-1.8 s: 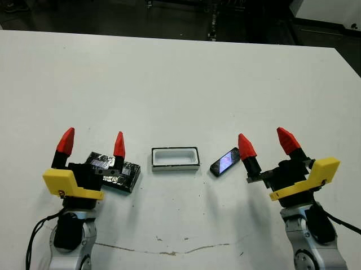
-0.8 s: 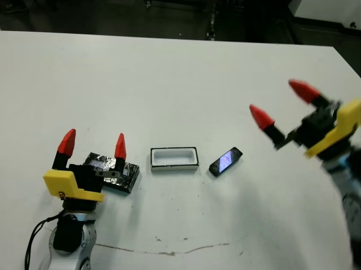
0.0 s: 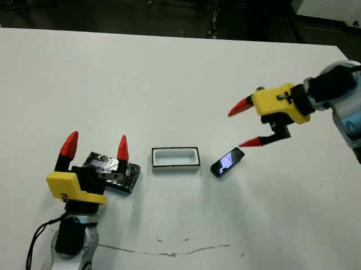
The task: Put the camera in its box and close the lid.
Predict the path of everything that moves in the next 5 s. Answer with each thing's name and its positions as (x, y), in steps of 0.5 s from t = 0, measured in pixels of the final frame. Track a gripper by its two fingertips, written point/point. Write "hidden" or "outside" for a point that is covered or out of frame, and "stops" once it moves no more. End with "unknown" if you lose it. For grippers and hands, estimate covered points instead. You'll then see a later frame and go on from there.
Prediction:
small black camera: (227, 162) (227, 162) (227, 162) (227, 162) (227, 162) (228, 159) (234, 143) (214, 114) (188, 118) (179, 141) (179, 145)
left gripper: (77, 131)/(124, 135) (77, 131)/(124, 135) (77, 131)/(125, 135) (78, 132)/(125, 136) (78, 132)/(125, 136) (78, 132)/(125, 136) (78, 132)/(125, 136) (78, 132)/(125, 136) (74, 129)/(123, 133) (71, 124)/(120, 128) (72, 124)/(121, 129)
right gripper: (239, 146)/(228, 116) (238, 155)/(223, 126) (238, 164)/(217, 136) (237, 174)/(211, 147) (232, 174)/(215, 155) (227, 169)/(218, 157) (228, 150)/(224, 139) (206, 119)/(210, 106) (179, 122)/(185, 108) (171, 145)/(175, 131) (171, 151)/(173, 136)

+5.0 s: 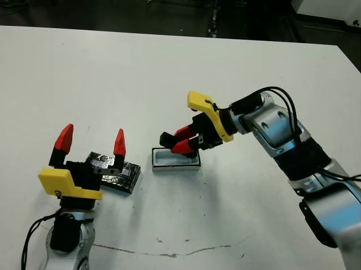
small black camera: (179, 145) (177, 143) (177, 147) (177, 150) (177, 153) (177, 155) stops
right gripper: (171, 151)/(173, 136) (170, 149)/(171, 134) (169, 152)/(170, 138) (170, 157)/(170, 142) (170, 161)/(170, 146) (170, 162)/(170, 148) (171, 162)/(170, 146) (174, 165)/(173, 136) (179, 153)/(179, 119) (199, 123)/(211, 89) (246, 141)/(262, 129)

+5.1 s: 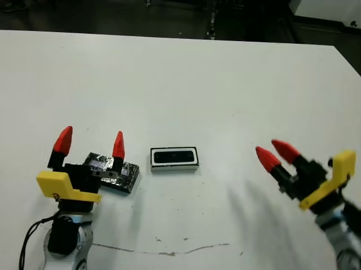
left gripper: (71, 126)/(120, 131) (78, 117)/(125, 137) (95, 94)/(105, 144) (115, 112)/(113, 160) (134, 129)/(121, 176) (136, 139)/(120, 183) (134, 147)/(116, 187) (133, 151)/(118, 190) stops
right gripper: (257, 147)/(272, 141) (261, 151)/(265, 150) (261, 148)/(264, 147) (264, 150)/(267, 148) (267, 151)/(270, 149) (267, 151)/(270, 150) stops

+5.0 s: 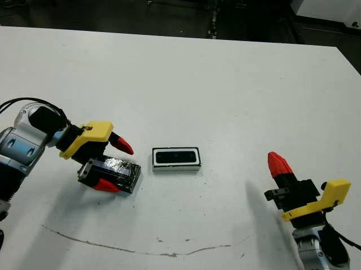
glossy black box lid: (110, 173) (110, 173) (110, 173) (113, 168) (115, 165) (119, 153) (132, 145) (142, 146) (148, 148) (154, 151) (157, 153)
left gripper: (133, 154)/(120, 191) (128, 153)/(113, 190) (122, 152)/(108, 189) (119, 152)/(111, 183) (117, 151)/(114, 179) (117, 141)/(122, 166) (126, 134)/(136, 159) (136, 136)/(146, 160) (143, 137)/(152, 162) (150, 140)/(157, 164) (153, 143)/(159, 168)

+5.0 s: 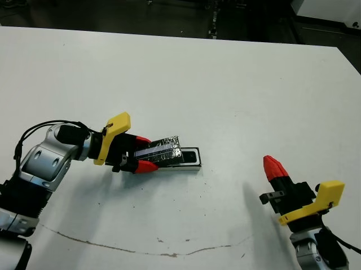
glossy black box lid: (157, 153) (161, 154) (166, 156) (173, 156) (179, 156) (183, 156) (182, 158) (181, 158) (175, 158) stops
left gripper: (153, 143)/(159, 168) (157, 143)/(163, 168) (162, 143)/(167, 170) (169, 144)/(175, 171) (177, 144)/(182, 171) (183, 145)/(187, 172) (187, 144)/(188, 173) (187, 140)/(188, 173) (175, 146)/(178, 184) (129, 144)/(135, 177) (113, 108)/(137, 134)

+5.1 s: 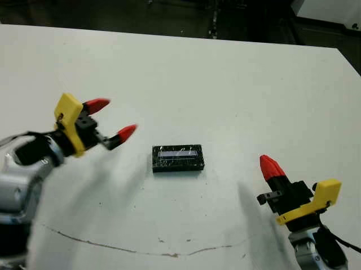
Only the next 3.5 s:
left gripper: (110, 101)/(137, 125) (177, 115)/(196, 129) (192, 133)/(196, 136) (196, 135)/(198, 137) (182, 134)/(184, 135) (136, 82)/(139, 84) (103, 105)/(107, 107) (94, 132)/(98, 133)
right gripper: (261, 156)/(264, 155) (259, 159)/(263, 157) (258, 161)/(262, 159) (258, 161)/(261, 159) (258, 161)/(261, 160) (257, 160)/(261, 158) (271, 137)/(274, 135) (279, 123)/(283, 121)

